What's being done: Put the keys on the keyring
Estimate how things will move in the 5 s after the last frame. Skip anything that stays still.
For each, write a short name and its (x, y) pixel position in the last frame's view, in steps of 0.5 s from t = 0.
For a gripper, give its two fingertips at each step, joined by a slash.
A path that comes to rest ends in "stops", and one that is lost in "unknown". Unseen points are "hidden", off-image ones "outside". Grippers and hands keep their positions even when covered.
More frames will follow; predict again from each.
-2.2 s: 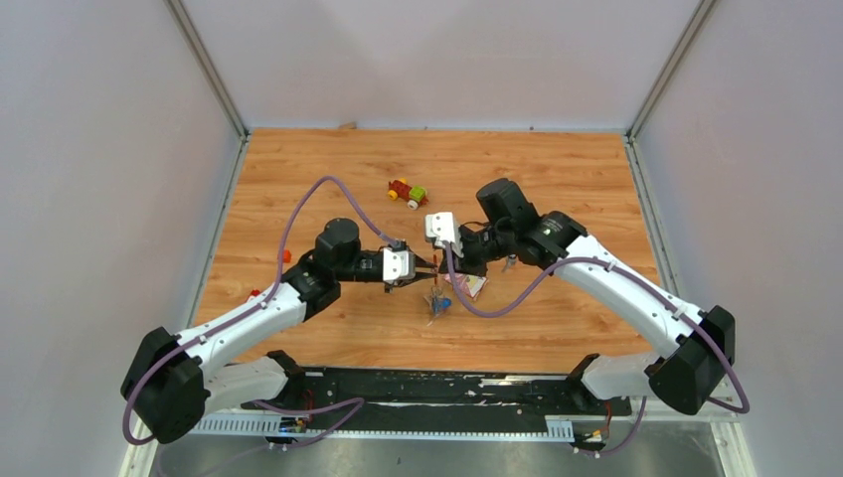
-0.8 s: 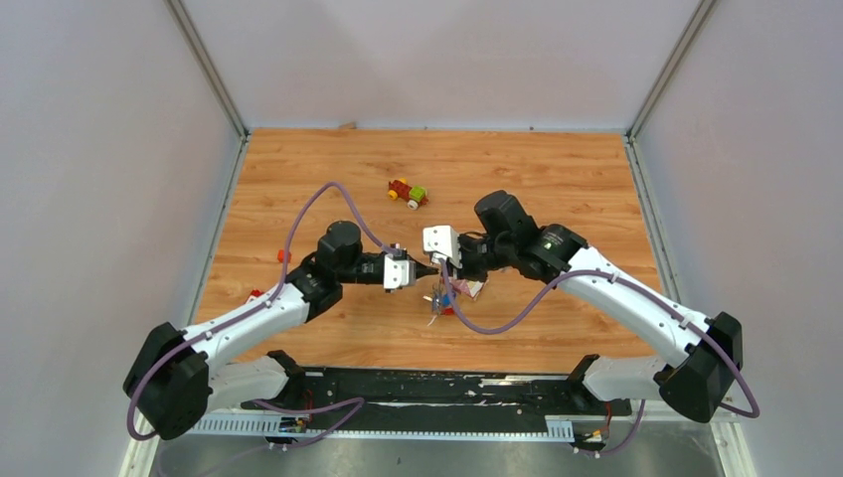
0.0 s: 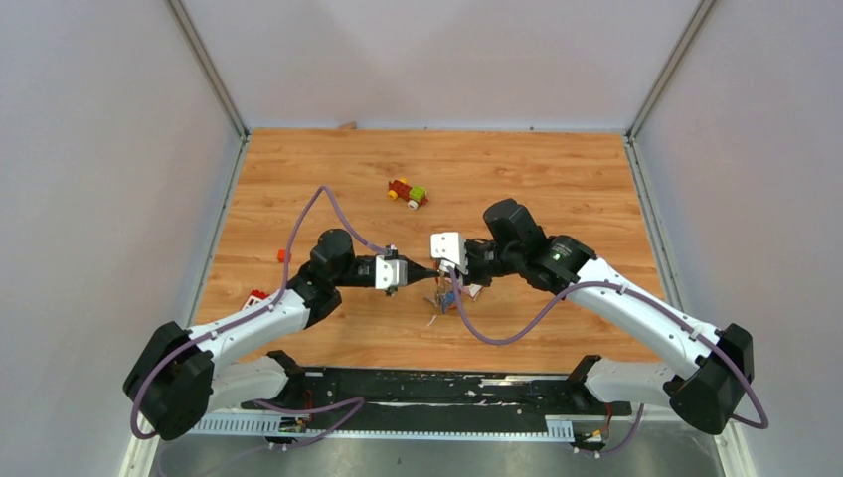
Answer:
red keyring with keys: (443, 294) (443, 295) (443, 292) (480, 276) (525, 257) (571, 239) (572, 240) (570, 241) (564, 245) (539, 256) (542, 259)
robot's left gripper: (440, 274)/(440, 274) (440, 275)/(440, 275) (440, 272)/(440, 273) (446, 203)/(453, 237) (491, 210)/(498, 226) (507, 238)/(513, 250) (511, 247)/(516, 257) (514, 253)/(514, 253) (502, 258)/(502, 258) (483, 243)/(483, 243) (492, 247)/(496, 260)
robot's right gripper: (445, 276)/(444, 274) (443, 280)/(443, 276) (445, 275)/(445, 274) (497, 229)/(497, 228) (559, 218)/(560, 217) (587, 219)/(588, 219) (585, 219)/(586, 219) (584, 221)/(585, 221) (578, 222)/(579, 222) (554, 229)/(554, 229) (560, 232)/(560, 231)

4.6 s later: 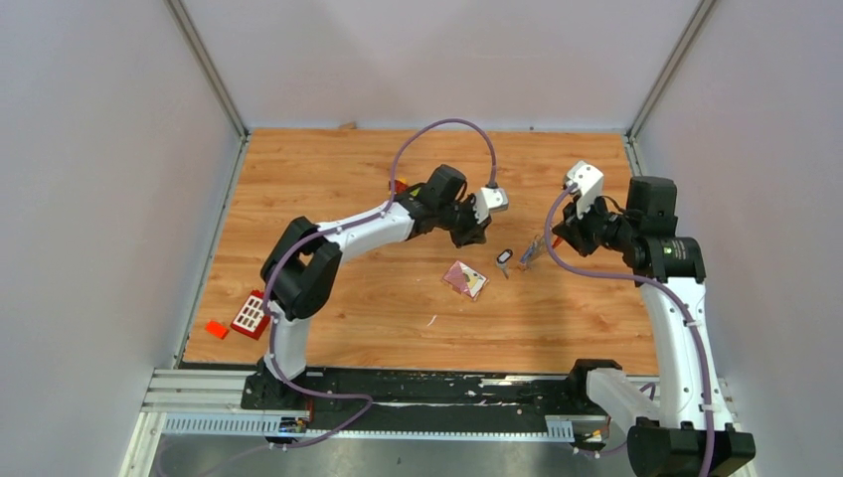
red keyring with keys: (540, 250) (542, 262) (543, 267) (544, 270) (539, 267) (505, 269) (471, 275) (452, 280) (448, 290) (449, 303) (447, 310)
key with black tag: (504, 261) (504, 261) (504, 262) (504, 263) (497, 254) (473, 248) (454, 253) (445, 263) (441, 276) (440, 287) (440, 293)
robot's left gripper: (485, 238)/(486, 241) (493, 249)/(498, 262) (498, 259)/(501, 266) (500, 263)/(500, 263) (494, 259)/(494, 259) (479, 231)/(479, 231) (452, 247)/(452, 247) (448, 254)/(448, 254) (445, 268)/(445, 268) (444, 280)/(444, 280) (438, 288)/(438, 288)
robot's right gripper: (554, 229)/(555, 228) (560, 234)/(560, 234) (560, 238)/(560, 237) (560, 240)/(560, 239) (555, 241)/(555, 240) (517, 240)/(517, 240) (475, 248)/(475, 247) (454, 264)/(454, 263) (450, 273)/(450, 273) (450, 295)/(450, 294) (449, 292)/(449, 291)

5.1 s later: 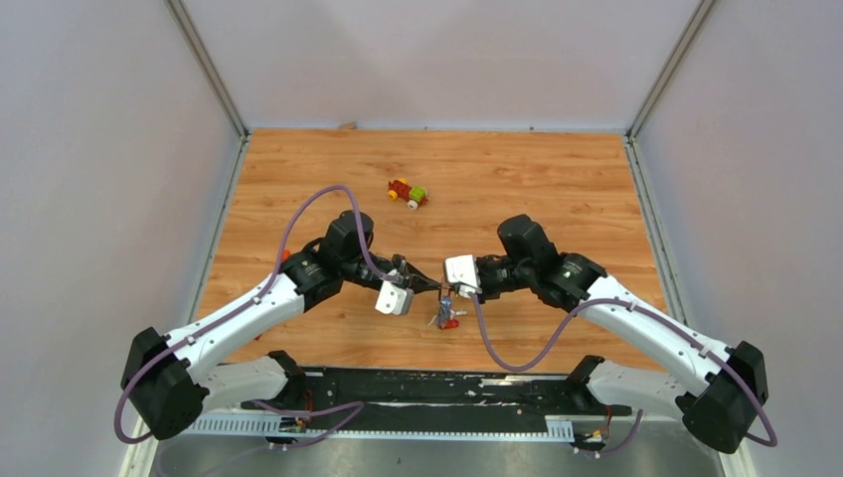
key with black tag: (440, 294) (439, 294) (437, 297) (436, 300) (435, 304) (431, 308) (429, 310) (429, 312) (432, 313) (434, 313) (430, 308)
robot's left gripper: (439, 287)/(439, 287) (441, 286)/(441, 286) (441, 289)/(441, 289) (441, 292)/(441, 292) (440, 297)/(440, 297) (436, 302)/(436, 302) (432, 306)/(432, 306) (431, 307)/(431, 307) (430, 309)/(430, 309) (429, 308)/(429, 308) (424, 299)/(424, 299)

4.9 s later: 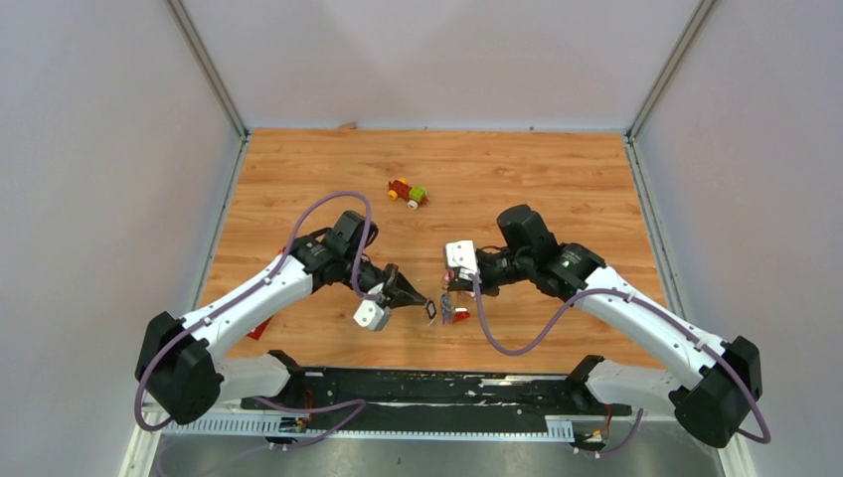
red keyring with keys: (450, 303) (444, 307) (443, 311) (445, 306) (445, 304) (439, 309) (437, 312) (437, 317) (437, 320) stops
key with black tag: (431, 308) (424, 302) (423, 318) (426, 261) (431, 274) (429, 302) (431, 299) (430, 302) (430, 305) (430, 308) (431, 312)
robot's left gripper: (424, 302)/(424, 302) (423, 292)/(423, 292) (420, 310)/(420, 310) (427, 253)/(427, 253) (432, 266)/(432, 266) (428, 297)/(428, 297) (432, 292)/(432, 292) (427, 293)/(427, 293) (431, 298)/(431, 298) (430, 304)/(430, 304) (428, 310)/(428, 310)
robot's right gripper: (448, 288)/(447, 287) (445, 292)/(445, 291) (442, 293)/(441, 292) (445, 287)/(444, 286) (445, 287)/(444, 286) (442, 290)/(441, 289) (439, 296)/(438, 296) (439, 300)/(439, 299) (436, 305)/(436, 305) stops

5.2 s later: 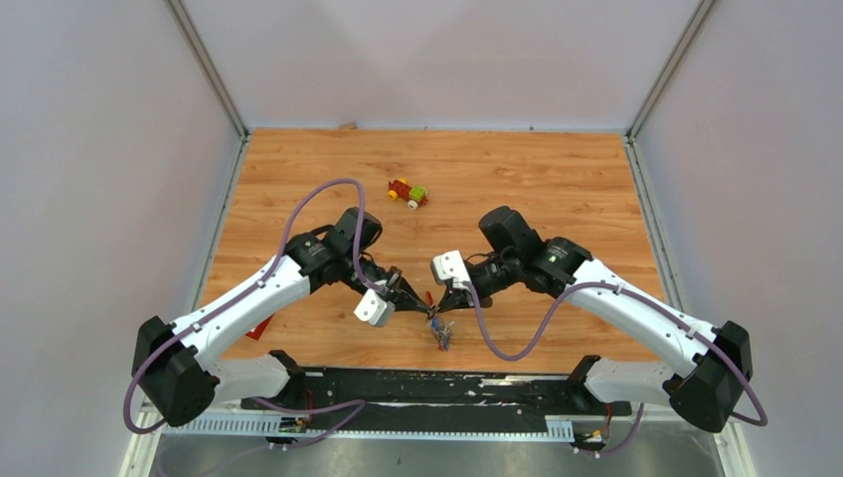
red keyring with keys: (439, 325) (439, 325) (438, 331) (439, 331) (439, 331) (439, 330) (440, 329) (440, 320) (438, 309) (440, 295) (440, 297)
key with black tag: (431, 315) (431, 316) (430, 317) (432, 320) (432, 322) (432, 324) (434, 323) (434, 312) (434, 299) stops
robot's left gripper: (428, 312)/(428, 312) (429, 311)/(429, 311) (431, 313)/(431, 313) (429, 318)/(429, 318) (428, 320)/(428, 320) (427, 324)/(427, 324) (428, 322)/(428, 322) (429, 304)/(429, 304) (430, 298)/(430, 298) (431, 280)/(420, 302) (440, 261)/(433, 285)
robot's right gripper: (439, 309)/(439, 308) (438, 311)/(438, 310) (436, 315)/(436, 314) (437, 315)/(437, 315) (437, 315)/(437, 314) (438, 315)/(438, 315) (439, 313)/(439, 312) (440, 299)/(440, 299) (439, 291)/(439, 290) (442, 277)/(442, 276) (442, 275)/(442, 275)

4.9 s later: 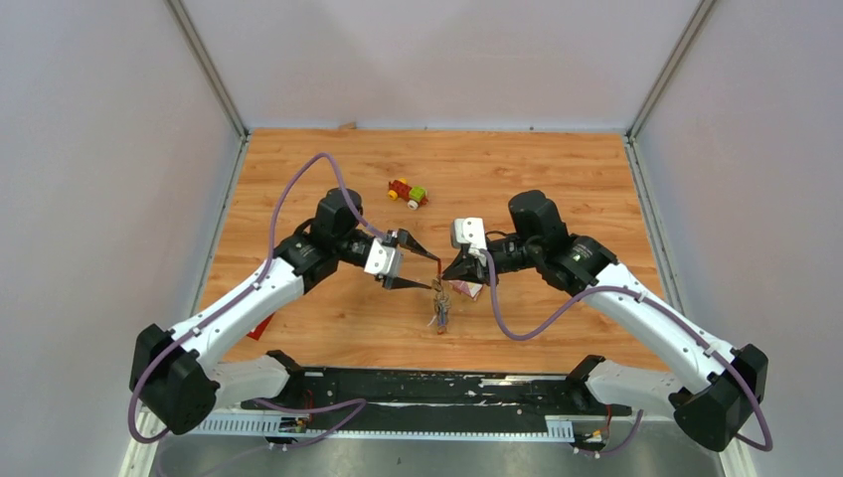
robot's left gripper: (439, 262)/(431, 287) (442, 269)/(439, 281) (443, 271)/(442, 272) (443, 271)/(443, 271) (438, 268)/(438, 268) (435, 274)/(435, 274) (435, 277)/(435, 277) (435, 279)/(435, 279) (436, 280)/(436, 280) (436, 259)/(435, 275) (438, 256)/(438, 261)
robot's right gripper: (442, 276)/(442, 275) (443, 270)/(443, 269) (443, 271)/(443, 271) (444, 271)/(444, 270) (443, 272)/(443, 266) (442, 280)/(441, 268) (439, 280)/(439, 273) (438, 281)/(438, 276) (438, 279)/(438, 278) (438, 263)/(438, 263) (439, 257)/(439, 257)

